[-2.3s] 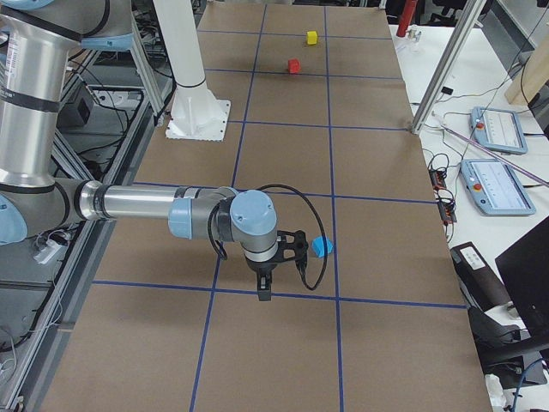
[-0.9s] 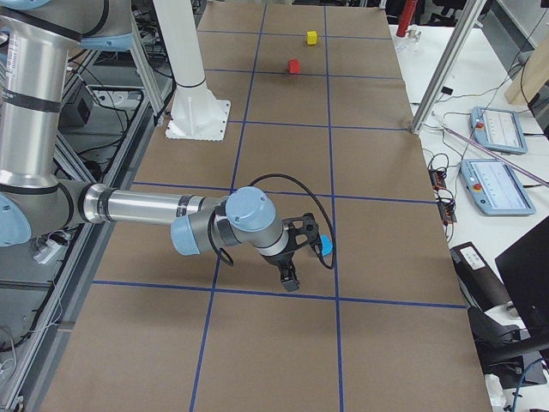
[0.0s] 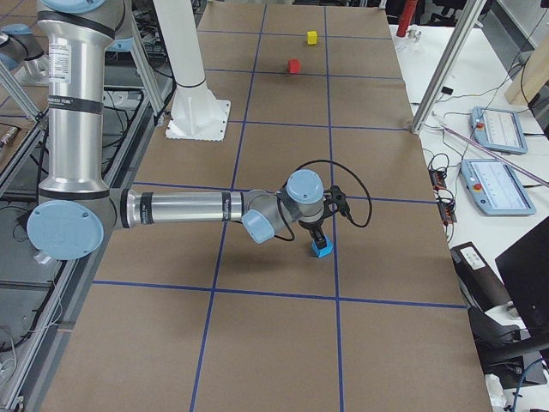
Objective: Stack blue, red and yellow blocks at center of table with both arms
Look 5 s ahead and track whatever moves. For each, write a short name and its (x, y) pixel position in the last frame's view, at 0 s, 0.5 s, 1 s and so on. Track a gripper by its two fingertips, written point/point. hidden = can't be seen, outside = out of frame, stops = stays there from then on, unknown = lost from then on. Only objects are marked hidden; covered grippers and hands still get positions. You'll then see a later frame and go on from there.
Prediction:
blue block: (323, 246) (323, 246) (323, 246) (324, 240) (326, 227) (332, 189) (322, 162) (311, 136) (306, 121) stops
robot's right gripper: (308, 219)/(319, 243) (317, 231)/(329, 253) (311, 235)/(321, 257) (311, 236)/(321, 255) (323, 226)/(330, 237) (330, 180)/(333, 191) (318, 135)/(318, 143) (305, 114)/(304, 122) (305, 117)/(304, 125) (313, 109)/(311, 122) (344, 115)/(344, 131)

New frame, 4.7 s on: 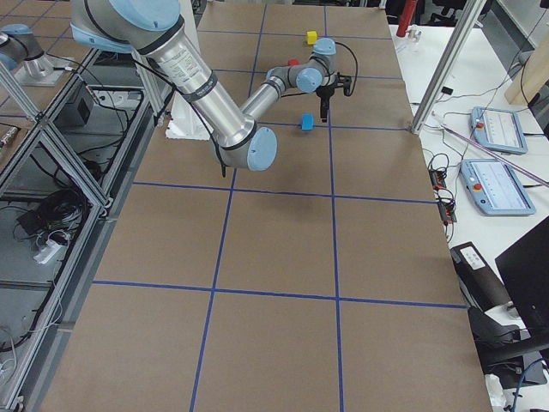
red block: (293, 66) (293, 66) (293, 66) (293, 66) (293, 66) (293, 66) (296, 66) (299, 65) (302, 69) (308, 91) (312, 107)
robot's left gripper: outside (324, 4)/(318, 9) (311, 37)/(308, 44) (299, 51)/(298, 59) (294, 56)/(295, 65) (291, 61)/(291, 70) (290, 64)/(290, 72) (290, 63)/(289, 69) (299, 70)/(297, 77) (305, 91)/(303, 99) (307, 107)/(305, 115)
robot's right gripper: (326, 108)/(324, 122) (357, 126)/(359, 145) (372, 172)/(384, 194) (366, 199)/(381, 224) (365, 203)/(379, 228) (365, 203)/(379, 228) (365, 203)/(379, 228) (362, 206)/(376, 232) (350, 225)/(362, 252) (348, 229)/(359, 256) (348, 230)/(358, 257)

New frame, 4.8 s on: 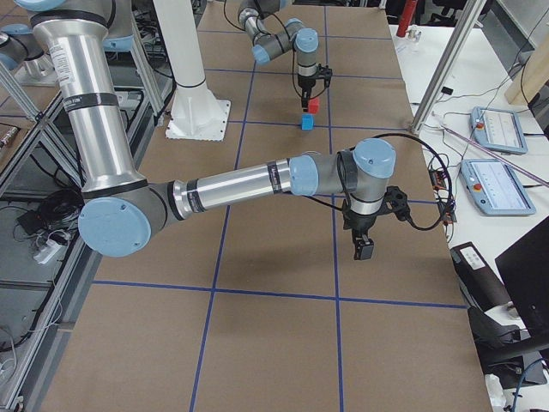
robot's left gripper: (307, 104)/(305, 112) (305, 109)/(303, 117) (303, 110)/(302, 118) (303, 108)/(301, 120) (307, 91)/(303, 103) (315, 50)/(308, 59) (315, 24)/(310, 33) (310, 18)/(306, 27) (310, 18)/(308, 27) (311, 21)/(312, 30) (315, 25)/(317, 33)
robot's right gripper: (348, 230)/(358, 257) (347, 230)/(358, 257) (347, 230)/(357, 258) (347, 230)/(357, 257) (347, 230)/(357, 257) (347, 230)/(358, 257) (340, 238)/(348, 266) (333, 244)/(341, 273) stops

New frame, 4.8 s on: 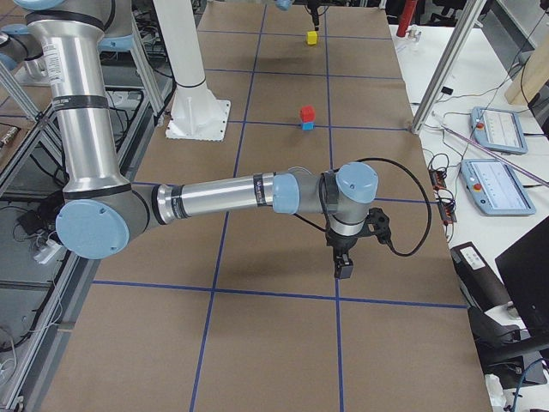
yellow block: (311, 38) (311, 38) (311, 38) (311, 38) (311, 38) (318, 40) (328, 44) (324, 57) (316, 73) (309, 89) (304, 101)
robot's left gripper: (313, 24)/(315, 32) (316, 26)/(318, 34) (313, 31)/(315, 39) (311, 34)/(312, 41) (310, 38)/(311, 44) (314, 41)/(314, 46) (327, 45)/(327, 50) (324, 57)/(324, 63) (307, 82)/(308, 88) (301, 97)/(302, 104) (303, 101)/(306, 108)
robot's right gripper: (331, 246)/(338, 275) (330, 247)/(338, 276) (330, 247)/(338, 276) (330, 247)/(338, 276) (330, 247)/(338, 276) (330, 247)/(337, 276) (328, 249)/(335, 279) (325, 252)/(332, 281) stops

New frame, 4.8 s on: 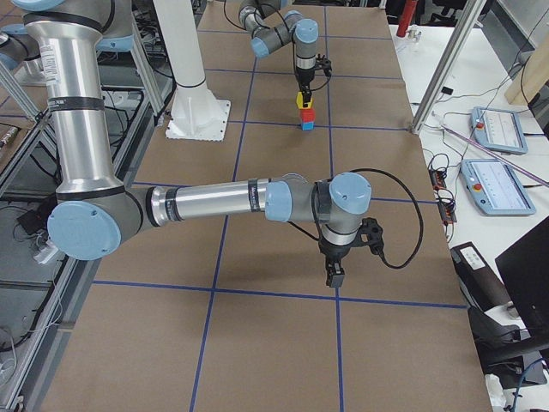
robot's left gripper: (302, 101)/(305, 108) (306, 103)/(308, 110) (306, 103)/(309, 111) (306, 103)/(309, 111) (306, 99)/(309, 112) (315, 79)/(316, 91) (325, 27)/(320, 36) outside outside outside outside
robot's right gripper: (324, 253)/(330, 283) (325, 253)/(330, 283) (325, 253)/(330, 283) (324, 254)/(330, 283) (325, 254)/(330, 284) (324, 254)/(330, 284) (325, 256)/(330, 286) (322, 260)/(327, 291) (318, 264)/(322, 296) stops

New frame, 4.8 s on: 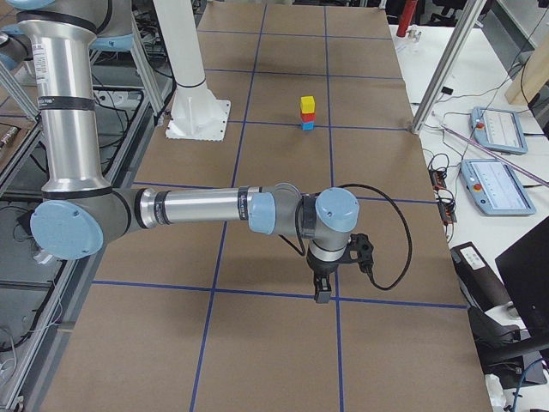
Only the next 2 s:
robot's right gripper: (315, 266)/(319, 298) (315, 267)/(318, 298) (314, 267)/(317, 298) (311, 268)/(313, 300) (304, 273)/(306, 304)

